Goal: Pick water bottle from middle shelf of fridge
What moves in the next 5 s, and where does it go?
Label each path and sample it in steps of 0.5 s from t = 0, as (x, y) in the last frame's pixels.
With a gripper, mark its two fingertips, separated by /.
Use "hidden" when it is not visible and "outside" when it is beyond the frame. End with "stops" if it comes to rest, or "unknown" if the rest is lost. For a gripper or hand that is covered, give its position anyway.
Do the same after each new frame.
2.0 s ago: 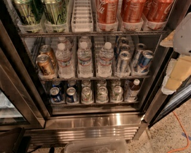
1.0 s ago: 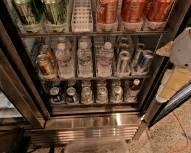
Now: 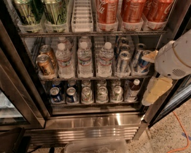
robot gripper with yellow fingers: (142, 58)/(144, 104) (135, 58)/(132, 105) (129, 57)/(124, 104) (125, 56)/(117, 102) (121, 54)/(109, 100) (122, 57)/(106, 101) (124, 61)/(103, 102) (127, 64)/(101, 100) (127, 65)/(99, 100) (125, 64)/(94, 95) (124, 63)/(89, 90)

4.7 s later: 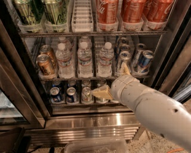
robot gripper with yellow fingers: (124, 62)/(91, 92) (124, 63)/(88, 88) (123, 63)/(85, 85) (124, 62)/(86, 83) (123, 61)/(87, 80) (121, 61)/(89, 77) (119, 60)/(91, 75) (118, 58)/(91, 72) (115, 56)/(92, 68) (115, 55)/(91, 66) (115, 55)/(93, 65)

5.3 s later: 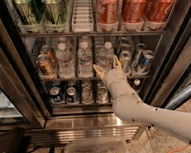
clear plastic water bottle: (106, 59) (105, 59) (105, 59) (105, 59) (105, 59) (104, 59) (102, 58) (100, 55) (101, 57) (102, 60) (102, 60)
robot gripper with yellow fingers: (115, 55)/(94, 65) (114, 56)/(95, 64) (112, 57)/(96, 64) (112, 57)/(96, 64) (113, 57)/(97, 63) (112, 56)/(96, 62) (110, 54)/(93, 61) (109, 53)/(91, 59) (109, 55)/(91, 62) (110, 59)/(91, 66) (110, 59)/(92, 67)

